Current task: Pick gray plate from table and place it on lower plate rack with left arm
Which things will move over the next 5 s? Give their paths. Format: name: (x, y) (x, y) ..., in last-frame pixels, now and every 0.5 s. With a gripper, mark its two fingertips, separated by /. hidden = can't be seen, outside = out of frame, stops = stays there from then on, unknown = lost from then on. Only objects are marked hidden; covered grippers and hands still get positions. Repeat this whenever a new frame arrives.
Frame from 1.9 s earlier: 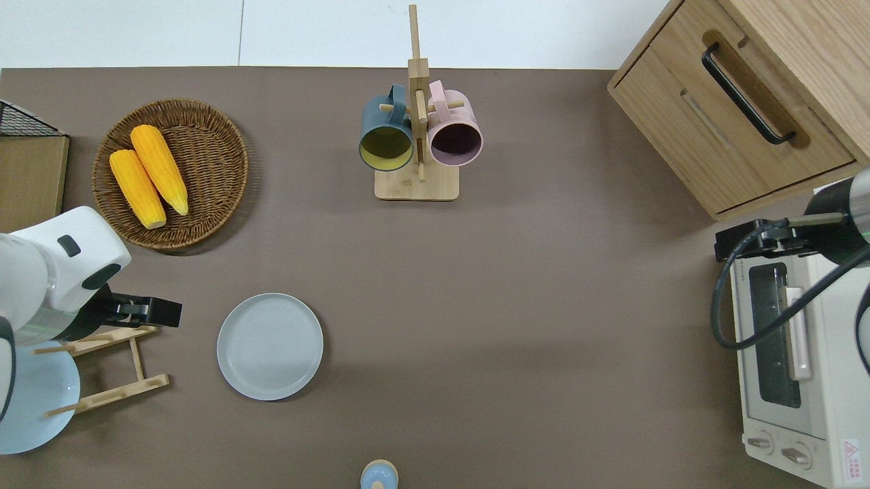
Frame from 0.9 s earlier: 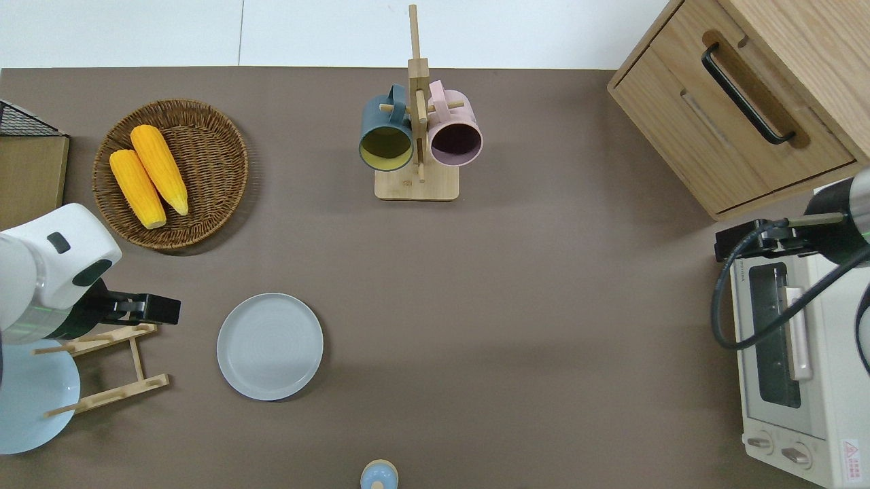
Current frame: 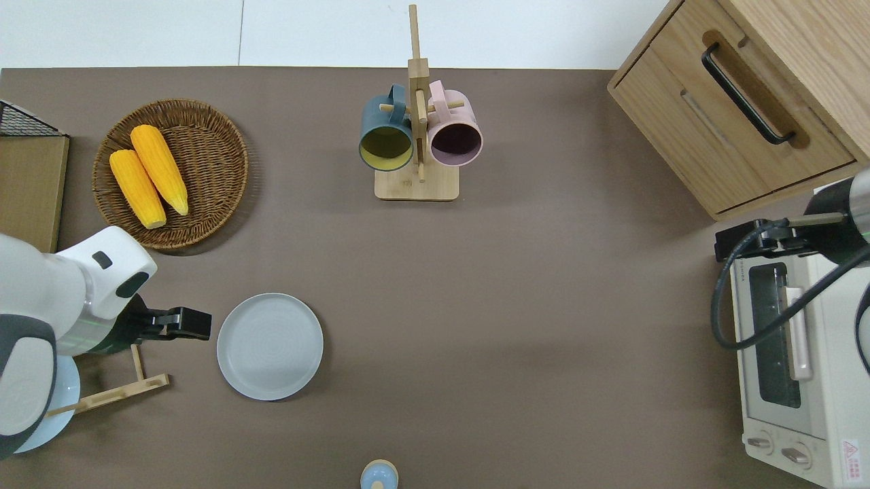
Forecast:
gray plate: (270, 346) (270, 346) (270, 346) (270, 346) (270, 346) (271, 347) (272, 348) (274, 349) (275, 350) (262, 358) (245, 361)
robot's left gripper: (208, 335)/(147, 340) (224, 355)/(167, 361) (233, 365)/(180, 371) (238, 365)/(187, 371) (248, 362)/(200, 368) (250, 362)/(204, 367) (235, 360)/(224, 361) (230, 358)/(229, 358) (226, 361)/(226, 361) (208, 366)/(207, 366) (175, 370)/(174, 370)

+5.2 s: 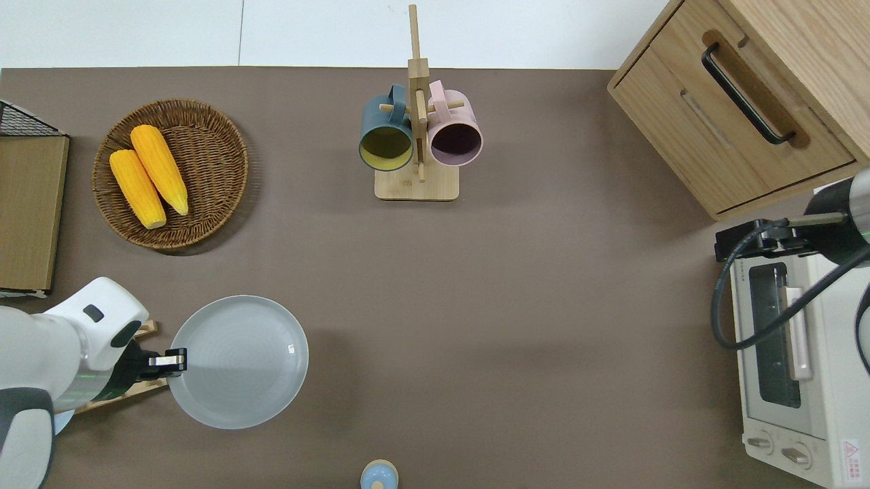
gray plate: (238, 361) (189, 374) (114, 390) (59, 401) (52, 399) (53, 397) hidden hidden hidden (98, 372) (98, 372)
robot's left gripper: (153, 373)/(152, 373) (68, 390)/(68, 390) outside outside outside (3, 402)/(2, 402) (9, 398)/(8, 399) (25, 391)/(25, 391) (39, 383)/(39, 383) (45, 381)/(44, 382) (56, 376)/(28, 382)

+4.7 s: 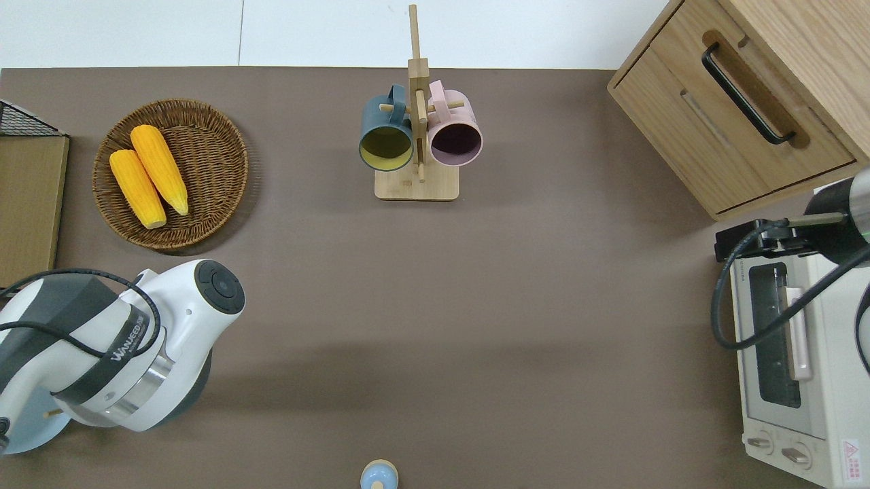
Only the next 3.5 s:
robot's left gripper: (44, 380)/(43, 381) (58, 375)/(24, 382) (76, 364)/(4, 379) (89, 345)/(13, 365) (131, 325)/(52, 350) (193, 314)/(117, 330) (215, 301)/(142, 299) (220, 309)/(149, 308)

